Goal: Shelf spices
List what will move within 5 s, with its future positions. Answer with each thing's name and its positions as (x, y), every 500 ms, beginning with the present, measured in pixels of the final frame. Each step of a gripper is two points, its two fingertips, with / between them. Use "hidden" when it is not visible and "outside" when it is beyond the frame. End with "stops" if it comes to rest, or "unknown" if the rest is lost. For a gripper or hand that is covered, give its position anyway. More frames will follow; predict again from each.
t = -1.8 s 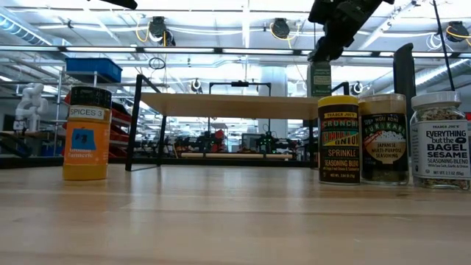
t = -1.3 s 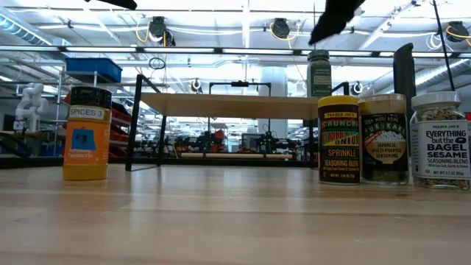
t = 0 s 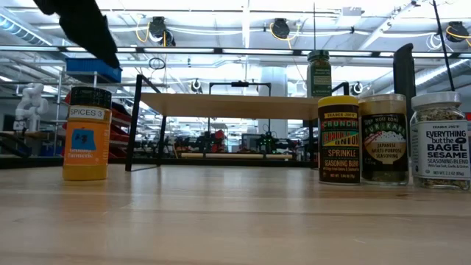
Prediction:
orange turmeric bottle: (88, 134) (89, 134) (90, 134) (90, 132) (106, 101) (180, 17) (233, 0) (262, 1) stops
robot's left gripper: (120, 66)/(115, 52) (108, 87)/(99, 80) (98, 114)/(87, 111) (105, 115)/(98, 111) (118, 88)/(108, 78) (192, 1)/outside outside outside outside outside outside
robot's right gripper: outside outside outside outside outside outside outside outside outside/(254, 9) (249, 1)/(249, 11) (248, 11)/(250, 18)

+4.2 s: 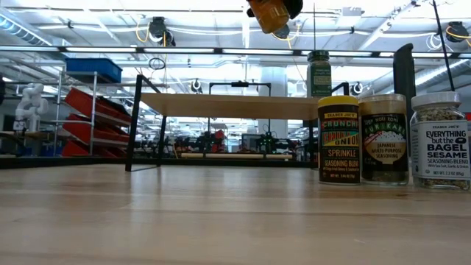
orange turmeric bottle: (263, 1) (263, 1) (265, 5) (266, 5) (268, 6) (272, 5) (276, 3) (281, 1) (281, 8) (279, 13) (281, 17)
robot's left gripper: outside outside outside outside outside outside outside outside outside (268, 6)/outside outside
robot's right gripper: outside/(249, 12) (248, 1)/(249, 10) (251, 9)/(252, 16) (253, 4)/(254, 13) (255, 7)/(255, 15) (256, 8)/(256, 17) outside/(274, 5) outside/(275, 8) outside/(279, 10) outside (336, 4)/(333, 19)

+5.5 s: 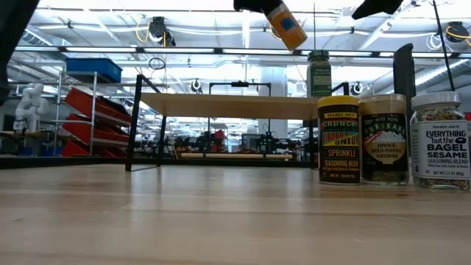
orange turmeric bottle: (282, 21) (280, 40) (281, 58) (287, 69) (285, 72) stops
robot's left gripper: (273, 12)/(277, 5) (272, 30)/(275, 22) (275, 46)/(278, 40) (281, 57)/(284, 52) (283, 56)/(286, 50) (286, 54)/(290, 48) (286, 55)/(290, 49) (283, 57)/(286, 52) (285, 55)/(288, 51) (288, 53)/(290, 49) (287, 48)/(290, 44)

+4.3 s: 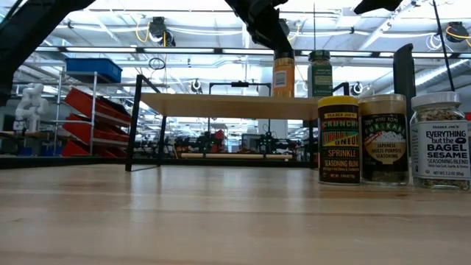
orange turmeric bottle: (284, 74) (285, 74) (286, 74) (286, 74) (287, 74) (293, 74) (297, 74) stops
robot's left gripper: (287, 54)/(289, 50) (288, 53)/(291, 50) (271, 38)/(275, 33) (265, 74)/(267, 69) (272, 79)/(274, 77) (279, 76)/(281, 75) (276, 73)/(277, 72) (252, 24)/(253, 18) (249, 11)/(248, 7) outside (240, 18)/(239, 15)
robot's right gripper: outside/(357, 11) outside/(357, 11) outside/(357, 11) outside/(358, 12) outside/(358, 12) outside/(358, 12) outside/(358, 12) outside/(400, 28) outside/(456, 73) outside/(465, 93) (447, 85)/(429, 99)

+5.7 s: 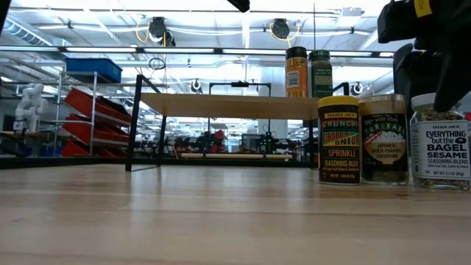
white-lidded bagel seasoning jar: (440, 141) (441, 141) (452, 139) (438, 66) (382, 7) (340, 0) (338, 0) (338, 0) (338, 0) (332, 1) (306, 0)
robot's left gripper: (247, 11)/(246, 7) (246, 11)/(245, 7) (256, 3)/outside outside outside outside (327, 4)/outside outside outside outside outside
robot's right gripper: (437, 112)/(410, 119) (438, 123)/(415, 129) (446, 123)/(430, 129) (446, 59)/(425, 77) outside outside outside outside outside outside outside

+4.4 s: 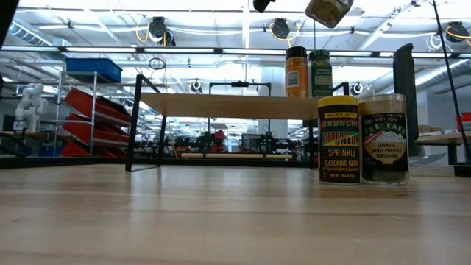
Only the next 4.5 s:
white-lidded bagel seasoning jar: (337, 1) (311, 0) hidden (243, 6) (257, 33) (252, 52) (244, 71) (241, 75) (232, 75) (227, 75)
robot's left gripper: outside outside outside outside (256, 38)/(261, 30) (250, 61)/(254, 52) (241, 79)/(245, 73) (239, 82)/(243, 77) (236, 84)/(241, 78) (230, 80)/(233, 73)

